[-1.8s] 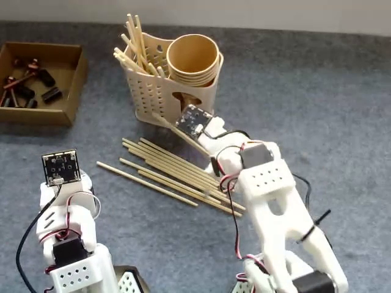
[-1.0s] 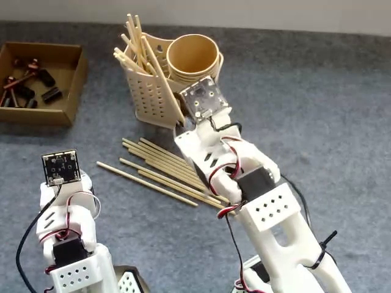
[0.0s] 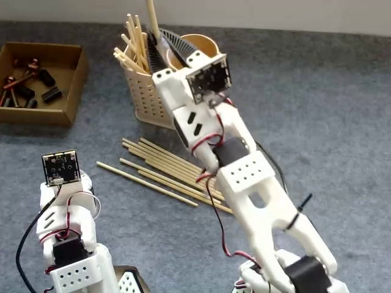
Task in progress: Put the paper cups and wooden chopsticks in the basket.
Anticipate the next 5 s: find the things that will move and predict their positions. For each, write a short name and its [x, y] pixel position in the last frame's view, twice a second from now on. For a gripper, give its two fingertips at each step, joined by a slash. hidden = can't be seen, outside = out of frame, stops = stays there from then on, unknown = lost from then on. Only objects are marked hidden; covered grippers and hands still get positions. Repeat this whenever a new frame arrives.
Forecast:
wooden chopstick: [154, 23] [147, 30] [144, 44] [145, 71] [145, 82] stops
left gripper: [68, 185]/[77, 184] [68, 185]/[77, 184] [68, 185]/[77, 184] [68, 185]/[77, 184] [68, 185]/[77, 184] [70, 185]/[79, 184] [72, 186]/[80, 185] [74, 188]/[82, 187] [76, 191]/[84, 190] [77, 193]/[86, 192] [78, 194]/[86, 193]
right gripper: [150, 32]/[159, 29] [142, 34]/[151, 32] [136, 40]/[145, 37] [130, 51]/[140, 46] [146, 83]/[152, 80] [166, 120]/[171, 117] [181, 151]/[187, 148] [183, 162]/[190, 157] [185, 173]/[194, 167] [184, 189]/[193, 182] [169, 198]/[178, 188]

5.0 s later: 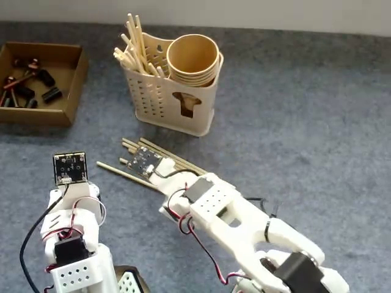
wooden chopstick: [147, 184] [148, 183] [154, 185] [173, 196] [176, 194] stops
wooden chopstick: [190, 193] [190, 193] [190, 193] [190, 193] [190, 193] [190, 193] [188, 196] [186, 198] [187, 203] [185, 202] [182, 188]
right gripper: [169, 198]/[178, 188] [170, 197]/[179, 187] [172, 198]/[178, 191] [193, 208]/[198, 201] [196, 205]/[203, 196] [174, 197]/[183, 185] [173, 194]/[181, 185] [173, 193]/[179, 186] [173, 195]/[177, 190] [174, 195]/[178, 191] [177, 186]/[182, 181]

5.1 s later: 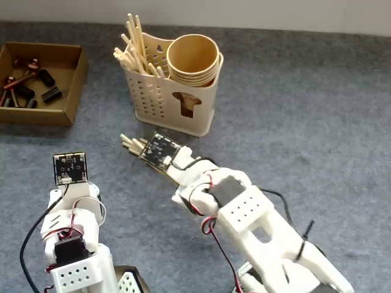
wooden chopstick: [167, 172] [156, 144] [148, 125] [141, 96] [123, 53] [114, 22] [112, 13] [114, 16] [116, 38] hidden [145, 82]
wooden chopstick: [181, 185] [175, 165] [169, 149] [163, 125] [138, 78] [126, 41] [123, 28] [123, 29] [124, 50] hidden [147, 85]
right gripper: [178, 184]/[183, 179] [166, 159]/[172, 154] [156, 140]/[163, 133] [149, 115]/[158, 108] [129, 73]/[138, 65] [110, 28]/[120, 20] [106, 15]/[115, 8] [112, 24]/[120, 17] [114, 43]/[122, 37] [119, 56]/[133, 45] [122, 81]/[137, 69]

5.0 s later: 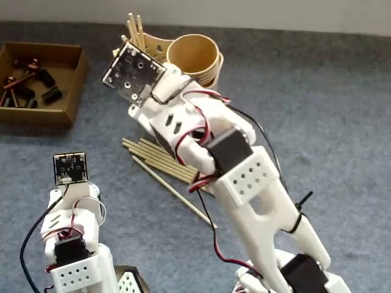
wooden chopstick: [175, 192] [175, 192] [175, 192] [175, 192] [175, 192] [175, 192] [175, 192] [173, 195] [173, 192] [174, 177] [174, 163]
right gripper: [122, 81]/[137, 69] [136, 115]/[150, 104] [151, 150]/[164, 139] [165, 185]/[177, 175] [165, 189]/[176, 179] [167, 193]/[177, 183] [172, 197]/[181, 188] [171, 198]/[176, 193] [173, 195]/[177, 190] [175, 184]/[180, 179] [176, 172]/[182, 167]

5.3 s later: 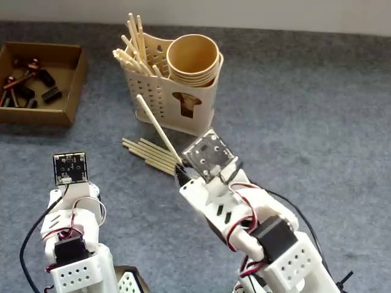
wooden chopstick: [175, 154] [171, 132] [172, 93] [152, 62] [131, 25] [119, 25] [122, 39] [132, 58] [143, 77] [145, 81] [145, 81]
right gripper: [177, 165]/[183, 161] [172, 143]/[179, 138] [171, 104]/[179, 100] [150, 70]/[159, 66] [128, 30]/[136, 25] [119, 29]/[126, 23] [124, 45]/[133, 39] [129, 61]/[139, 54] [134, 76]/[145, 68] [157, 118]/[167, 110] [178, 148]/[186, 140]

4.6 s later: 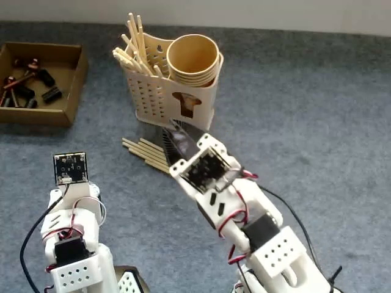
left gripper: [78, 194]/[86, 193] [78, 194]/[86, 193] [70, 181]/[79, 181] [90, 172]/[96, 175] [120, 172]/[123, 179] [144, 169]/[145, 180] [165, 163]/[165, 177] [174, 161]/[173, 178] [177, 162]/[175, 179] [178, 164]/[177, 177] [179, 166]/[178, 175]
right gripper: [162, 128]/[172, 120] [181, 153]/[189, 145] [230, 140]/[237, 138] [276, 131]/[283, 131] [303, 127]/[310, 130] [309, 128]/[316, 131] [313, 129]/[320, 132] stops

